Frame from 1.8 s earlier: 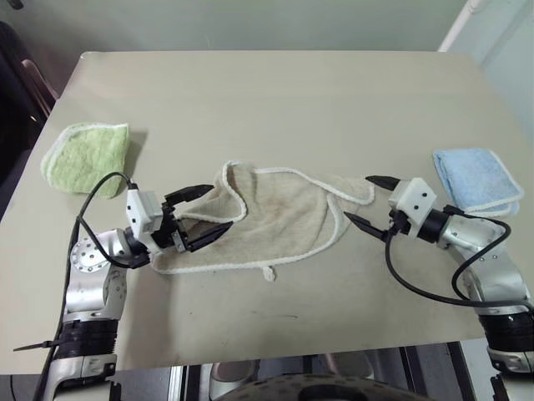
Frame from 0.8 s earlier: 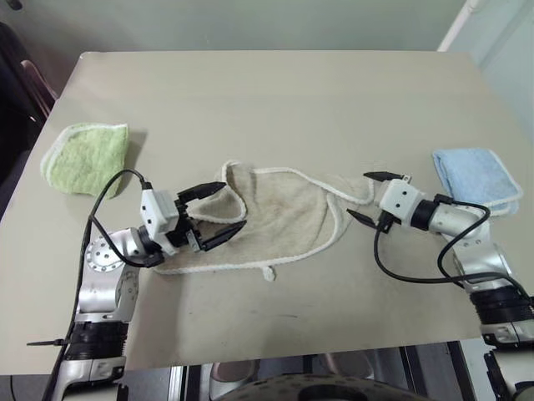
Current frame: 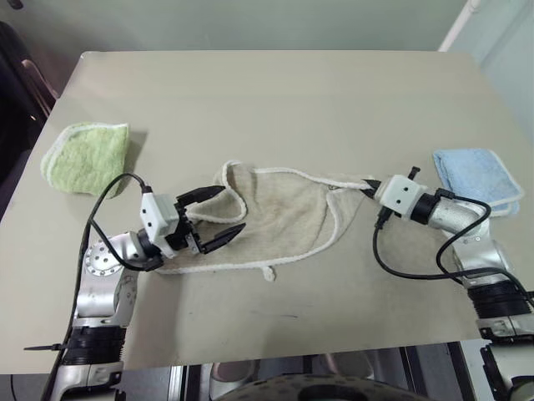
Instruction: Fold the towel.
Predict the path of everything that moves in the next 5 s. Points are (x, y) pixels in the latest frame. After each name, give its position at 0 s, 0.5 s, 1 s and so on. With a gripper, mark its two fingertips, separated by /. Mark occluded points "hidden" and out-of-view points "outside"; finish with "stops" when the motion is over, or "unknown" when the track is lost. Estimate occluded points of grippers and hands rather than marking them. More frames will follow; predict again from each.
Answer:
beige towel with white trim: (267, 219) (273, 209) (284, 192) (291, 183) (295, 180) (296, 186) (296, 189) (291, 192) stops
left gripper: (225, 187)/(246, 224) (222, 189)/(241, 224) (230, 187)/(248, 220) (232, 178)/(253, 210) (223, 172)/(245, 203) (226, 175)/(246, 206) (231, 170)/(250, 201) (228, 169)/(249, 200) (228, 171)/(246, 188) (229, 171)/(242, 178) (229, 171)/(239, 170)
right gripper: (363, 180)/(360, 189) (376, 142)/(371, 149) (386, 106)/(381, 113) (394, 92)/(388, 100) (401, 91)/(395, 99) (407, 100)/(401, 109) (405, 110)/(400, 118) (403, 115)/(398, 123) (402, 119)/(396, 127) (404, 123)/(398, 131) (407, 128)/(401, 135)

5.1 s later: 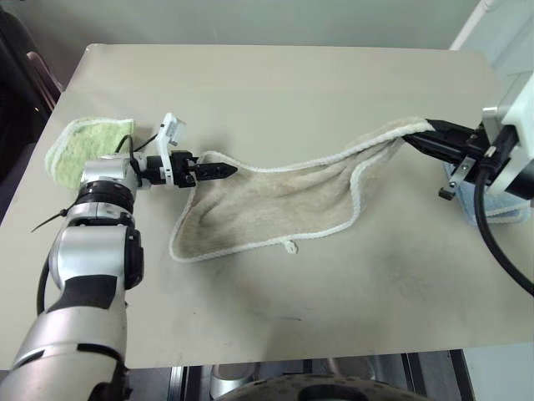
beige towel with white trim: (288, 195) (288, 195) (290, 191) (292, 165) (293, 142) (266, 143) (259, 145) (259, 145) (259, 145) (259, 145) (263, 140)
left gripper: (229, 170)/(238, 169) (228, 163)/(232, 162) (222, 153)/(225, 152) (206, 109)/(208, 107) (203, 68)/(205, 66) (198, 56)/(200, 53) (202, 68)/(204, 65) (205, 72)/(207, 69) stops
right gripper: (407, 129)/(401, 136) (410, 132)/(404, 140) (421, 137)/(416, 144) (441, 150)/(436, 155) (445, 154)/(440, 158) (435, 161)/(427, 176) (401, 166)/(390, 183) (369, 170)/(360, 188) (362, 172)/(354, 189) (362, 174)/(354, 189) (371, 165)/(366, 173)

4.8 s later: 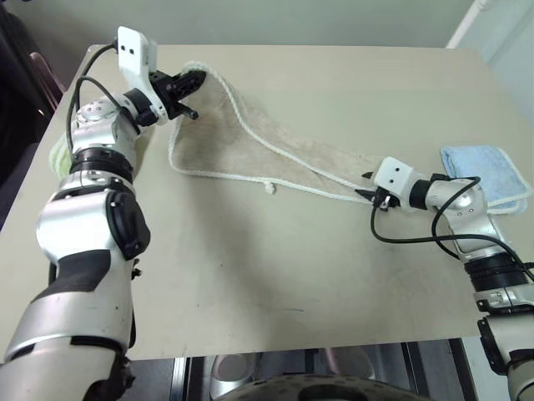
beige towel with white trim: (259, 145) (276, 125) (298, 99) (307, 82) (296, 95) (288, 168) (277, 221) (274, 221) (270, 215) stops
left gripper: (204, 74)/(206, 73) (203, 63)/(204, 61) (200, 50)/(201, 47) (192, 35)/(194, 33) (184, 52)/(186, 50) (170, 143)/(173, 142) (161, 220)/(164, 220) (160, 208)/(163, 208) (163, 185)/(165, 184) (168, 172)/(172, 173) (177, 165)/(183, 173)
right gripper: (361, 175)/(354, 190) (398, 125)/(394, 131) (443, 58)/(440, 63) (456, 50)/(453, 53) (442, 111)/(438, 115) (425, 198)/(421, 202) (406, 270)/(402, 277) (405, 250)/(400, 257) (398, 218)/(393, 224) (396, 205)/(390, 211) (404, 211)/(394, 216)

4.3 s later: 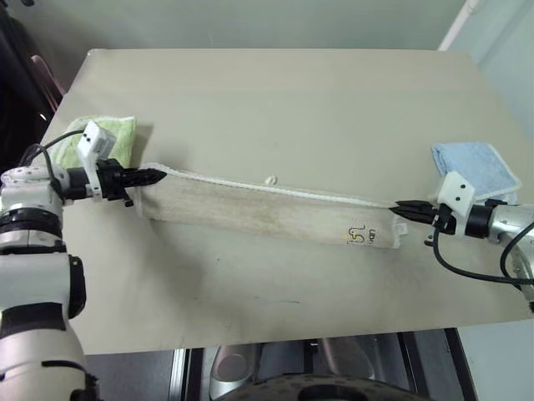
beige towel with white trim: (269, 213) (269, 213) (269, 212) (269, 212) (269, 212) (268, 212) (270, 213) (290, 219) (318, 223) (299, 219) (285, 216)
left gripper: (164, 175)/(167, 174) (173, 168)/(178, 173) (182, 161)/(190, 172) (204, 163)/(212, 180) (240, 184)/(246, 206) (265, 200)/(269, 226) (269, 201)/(274, 228) (273, 199)/(279, 225) (278, 192)/(285, 219) (281, 189)/(290, 215) (281, 189)/(291, 215)
right gripper: (393, 203)/(388, 209) (401, 208)/(392, 214) (408, 214)/(397, 219) (402, 229)/(395, 229) (389, 241)/(383, 229) (378, 246)/(374, 226) (381, 244)/(378, 231) (408, 248)/(405, 241) (430, 240)/(427, 235) (366, 224)/(363, 222) (316, 230)/(312, 234)

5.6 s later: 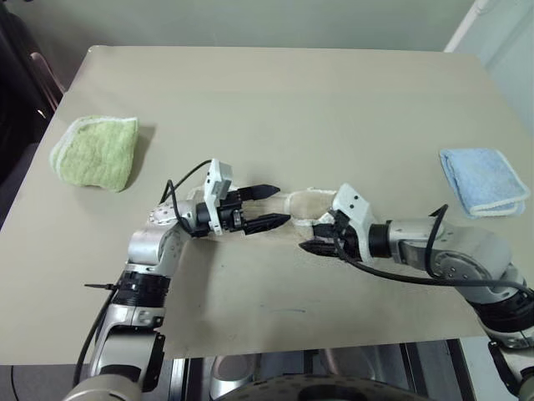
left gripper: (280, 190)/(291, 216) (284, 197)/(292, 226) (290, 208)/(293, 240) (285, 218)/(288, 249) (285, 221)/(288, 251) (263, 187)/(267, 212) (290, 182)/(292, 187) (316, 211)/(318, 211) (314, 232)/(316, 233) (301, 232)/(303, 233) (293, 193)/(295, 192)
right gripper: (308, 227)/(299, 245) (326, 228)/(312, 251) (345, 230)/(331, 251) (321, 205)/(307, 224) (326, 184)/(309, 198) (341, 186)/(325, 196) (351, 177)/(345, 179) (345, 182)/(344, 182) (342, 195)/(340, 196) (336, 203)/(334, 204) (340, 188)/(337, 188)

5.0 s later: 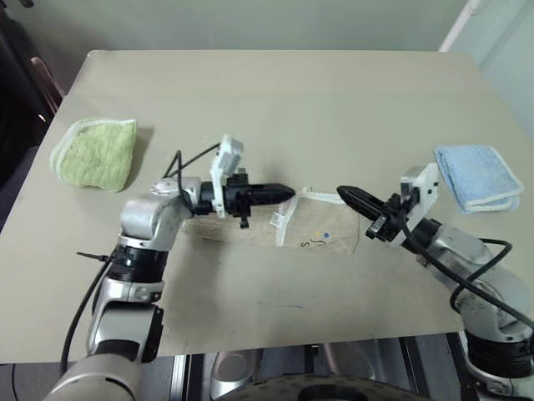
beige towel with white trim: (270, 220) (270, 220) (268, 220) (265, 219) (267, 219) (268, 220) (275, 216) (291, 210) (307, 210) (317, 213) (322, 213)
left gripper: (293, 193)/(295, 192) (223, 190)/(234, 202) (176, 217)/(186, 211) (174, 239)/(185, 227) (184, 232)/(191, 224) (193, 225)/(197, 221) (208, 200)/(211, 198) (248, 193)/(251, 193) (293, 206)/(295, 205) (328, 223)/(331, 223) (348, 227)/(350, 227)
right gripper: (340, 188)/(337, 188) (329, 192)/(310, 222) (316, 197)/(303, 228) (314, 196)/(299, 225) (319, 196)/(302, 224) (324, 195)/(306, 223) (333, 195)/(315, 223) (344, 189)/(324, 217) (363, 183)/(339, 208) (383, 180)/(356, 203) (395, 178)/(365, 199)

